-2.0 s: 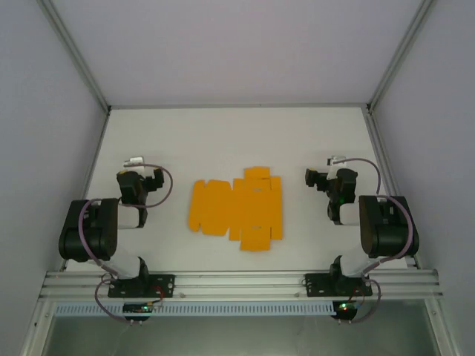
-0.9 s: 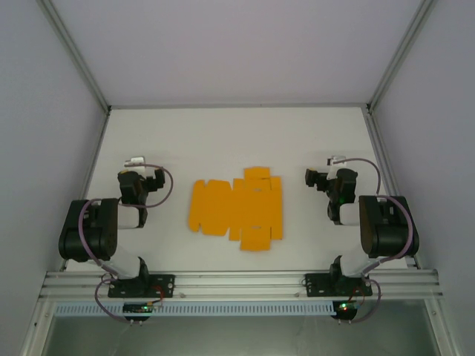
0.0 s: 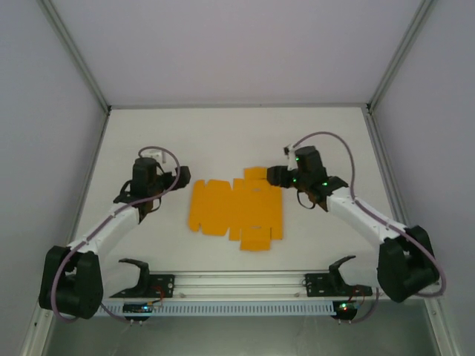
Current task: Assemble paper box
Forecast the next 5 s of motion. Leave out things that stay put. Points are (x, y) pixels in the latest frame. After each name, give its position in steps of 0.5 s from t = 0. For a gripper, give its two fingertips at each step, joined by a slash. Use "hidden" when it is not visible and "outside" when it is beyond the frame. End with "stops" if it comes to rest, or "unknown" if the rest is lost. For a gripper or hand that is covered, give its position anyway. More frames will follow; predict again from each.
orange paper box: (237, 208) (237, 209) (234, 202) (232, 177) (232, 162) (234, 166) (236, 176) (239, 187) (242, 199) (244, 205) (244, 203)
robot's left gripper: (160, 171)/(184, 167) (183, 193)/(203, 189) (204, 198)/(209, 197) (202, 176)/(202, 176) (195, 166)/(196, 166) (194, 164)/(195, 164) (162, 185)/(183, 177) (173, 173)/(194, 167) (203, 151)/(223, 149) (227, 167)/(240, 165) (218, 156)/(235, 156)
robot's right gripper: (268, 171)/(280, 170) (260, 199)/(267, 199) (256, 194)/(264, 194) (269, 175)/(285, 173) (276, 172)/(286, 169) (278, 169)/(278, 169) (268, 180)/(268, 180) (259, 182)/(259, 182) (257, 174)/(257, 174) stops

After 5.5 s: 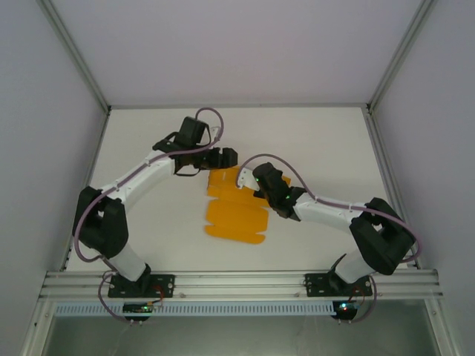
orange paper box: (243, 202) (247, 200) (244, 194) (241, 193) (239, 202) (238, 199) (238, 197) (232, 193) stops
robot's left gripper: (221, 160)/(237, 159) (226, 168)/(240, 166) (237, 156)/(241, 154) (234, 157)/(243, 154) (207, 173)/(222, 169) (185, 182)/(201, 177) (195, 181)/(210, 178) (208, 184)/(221, 184) (188, 173)/(209, 174) (181, 168)/(204, 166) (177, 167)/(200, 163)

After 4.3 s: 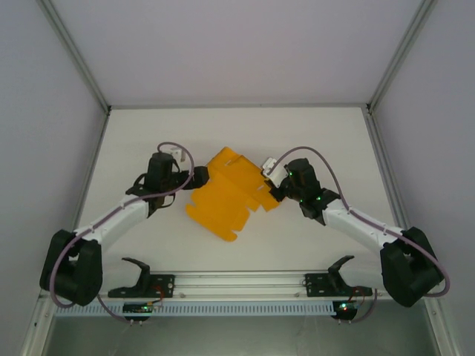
orange paper box: (231, 193) (230, 193) (229, 193) (227, 191) (232, 190) (241, 190) (243, 187) (242, 185) stops
robot's left gripper: (183, 170)/(205, 169) (174, 166)/(197, 161) (192, 172)/(212, 171) (205, 174)/(217, 175) (204, 175)/(218, 176) (169, 176)/(193, 173) (174, 168)/(197, 167) (200, 164)/(213, 168) (210, 165)/(222, 171) (213, 171)/(222, 175) (215, 171)/(223, 175)
robot's right gripper: (265, 175)/(265, 175) (264, 174)/(264, 174) (264, 176)/(264, 176) (260, 176)/(260, 175) (260, 174)/(260, 174) (256, 166)/(256, 166) (246, 155)/(246, 155) (251, 158)/(251, 158) stops

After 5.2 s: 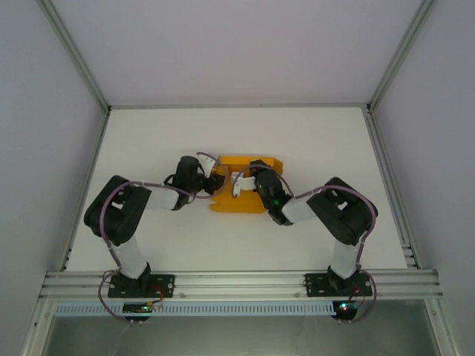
orange paper box: (245, 184) (244, 181) (244, 180) (242, 185) (239, 192) (238, 196) (238, 196) (239, 196) (237, 192) (233, 186) (229, 180)
robot's left gripper: (218, 169)/(224, 173) (222, 164)/(225, 165) (222, 161)/(225, 162) (224, 159)/(224, 160) (224, 169)/(224, 169) (229, 173)/(229, 173) (229, 173)/(230, 174) (230, 169)/(233, 171) (220, 163)/(221, 164) (215, 162)/(216, 162) (212, 155)/(213, 155)
robot's right gripper: (252, 160)/(252, 160) (253, 160)/(253, 160) (253, 159)/(253, 159) (251, 163)/(252, 159) (256, 181)/(273, 159) (238, 161)/(248, 153) (235, 173)/(243, 165) (235, 174)/(242, 166) (259, 171)/(274, 160) (264, 170)/(268, 167) (264, 165)/(264, 165)

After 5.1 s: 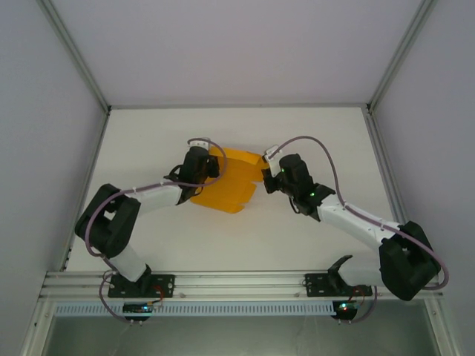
robot's left gripper: (212, 155)/(213, 155) (210, 165)/(211, 165) stops
robot's right gripper: (264, 166)/(264, 166) (257, 163)/(281, 153) (250, 159)/(274, 149) (245, 164)/(268, 154) (245, 158)/(270, 151) (264, 180)/(289, 174) (260, 174)/(284, 168) (243, 169)/(266, 160) (247, 172)/(271, 161) (280, 170)/(299, 164) (259, 172)/(266, 166)

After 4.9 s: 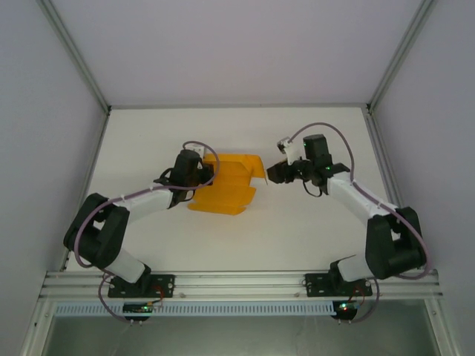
orange paper box: (226, 183) (222, 184) (228, 177) (230, 173) (232, 173) (234, 175) (235, 175) (236, 172) (233, 168) (237, 175) (235, 176)
robot's right gripper: (265, 170)/(273, 165) (242, 179)/(248, 173) (241, 165)/(247, 162) (250, 151)/(251, 151) (253, 156)/(254, 156) (251, 157)/(260, 155) (247, 158)/(257, 154) (253, 150)/(253, 150) (252, 149)/(253, 149) (253, 156)/(255, 157) (239, 161)/(261, 152)

